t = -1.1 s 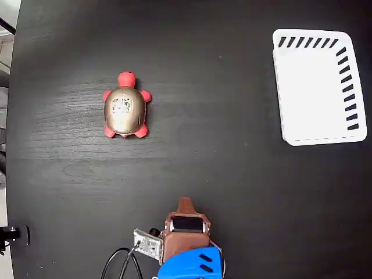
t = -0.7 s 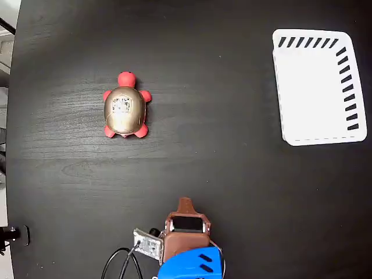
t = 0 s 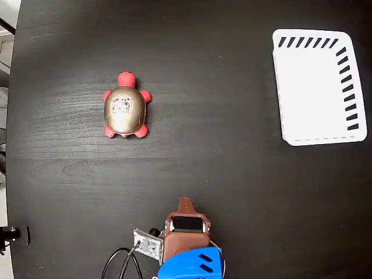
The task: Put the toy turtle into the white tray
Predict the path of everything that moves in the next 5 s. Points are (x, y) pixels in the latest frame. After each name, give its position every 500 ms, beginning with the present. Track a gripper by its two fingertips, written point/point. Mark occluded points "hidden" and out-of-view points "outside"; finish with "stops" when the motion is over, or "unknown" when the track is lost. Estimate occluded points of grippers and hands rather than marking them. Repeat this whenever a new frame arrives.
red toy turtle with gold shell: (126, 109) (126, 109) (126, 109) (126, 109) (126, 109) (126, 109) (126, 109) (126, 108) (127, 112) (139, 109) (187, 75)
brown gripper on blue arm: (185, 198)/(185, 202) (178, 194)/(179, 199) (165, 161)/(167, 166) (131, 134)/(136, 146) (122, 111)/(129, 139) (118, 98)/(131, 139) (115, 94)/(135, 134) (113, 94)/(137, 130) (111, 97)/(137, 130) (125, 93)/(152, 125) (177, 61)/(197, 93)

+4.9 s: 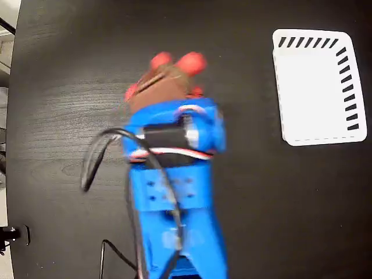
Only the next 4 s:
red toy turtle with gold shell: (166, 90) (251, 58) (318, 71) (312, 79) (308, 80) (308, 73) stops
brown gripper on blue arm: (151, 76)/(179, 106) (250, 43)/(250, 79) (328, 55)/(310, 90) (332, 59)/(309, 96) (332, 70)/(310, 101) (306, 78)/(299, 93) (217, 103)/(216, 112) (171, 165)/(171, 171) (176, 188)/(177, 194)

